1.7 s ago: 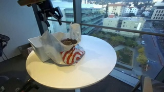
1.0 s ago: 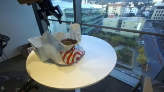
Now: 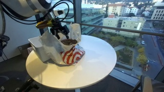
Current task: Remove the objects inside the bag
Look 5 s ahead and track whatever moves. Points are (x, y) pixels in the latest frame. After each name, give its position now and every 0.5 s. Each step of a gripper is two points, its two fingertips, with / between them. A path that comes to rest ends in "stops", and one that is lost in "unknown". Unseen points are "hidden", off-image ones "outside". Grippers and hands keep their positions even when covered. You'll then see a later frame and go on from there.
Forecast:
brown plush toy: (69, 44) (69, 44) (69, 45) (69, 45) (69, 44) (65, 39) (57, 31) (46, 22) hidden hidden hidden
gripper: (68, 38)/(60, 39) (72, 40)/(64, 41) (75, 41)/(68, 42) (73, 45)/(67, 44) (71, 44)/(69, 44) (67, 39)/(66, 39) (60, 25)/(59, 26) (45, 16)/(44, 16) (47, 26)/(44, 28) (55, 16)/(48, 20) (66, 19)/(60, 21)

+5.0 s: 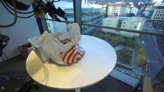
gripper: (66, 19)/(60, 21) (66, 34)/(60, 34) (69, 40)/(62, 41) (71, 43)/(63, 44) (70, 45)/(63, 45) (71, 45)/(63, 44) (71, 50)/(63, 49) (71, 54)/(63, 53) (69, 54)/(65, 53) (68, 51)/(68, 51) (66, 44)/(66, 44)

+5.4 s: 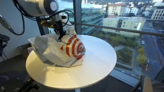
black bowl with toy food: (65, 41) (60, 32) (47, 26) (40, 35) (40, 40) hidden hidden hidden hidden hidden hidden
gripper: (62, 39)/(62, 39) (56, 30)/(56, 29) (41, 22)/(40, 22) (28, 33)/(27, 33) (34, 41)/(33, 41) (39, 39)/(33, 40) (43, 28)/(32, 28) (57, 24)/(48, 24) (67, 32)/(59, 32) (67, 40)/(60, 39) (71, 43)/(64, 43)

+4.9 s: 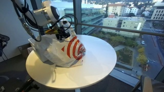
purple checkered cloth: hidden hidden hidden hidden hidden hidden hidden (59, 42) (50, 32) (37, 24) (37, 26)
white plastic bag with red logo: (62, 48) (63, 49) (64, 50) (65, 51) (64, 50) (63, 50) (62, 50) stops
gripper: (70, 43)/(63, 43) (74, 48)/(67, 48) (74, 53)/(67, 52) (75, 56)/(70, 55) (70, 55)/(69, 54) (68, 50)/(68, 50) (69, 45)/(68, 45) (61, 36)/(60, 36) (46, 20)/(45, 20) (27, 3)/(26, 4) (29, 5)/(28, 6)

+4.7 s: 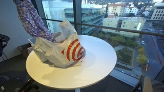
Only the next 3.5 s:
purple checkered cloth: (33, 22) (38, 29) (44, 36) (48, 42) stops
gripper: (22, 0)/(21, 1) (36, 11)/(35, 12) (50, 32)/(49, 32) (49, 42)/(48, 42) (47, 43)/(44, 45) (42, 36)/(33, 39) (39, 23)/(32, 27) (41, 11)/(35, 15)

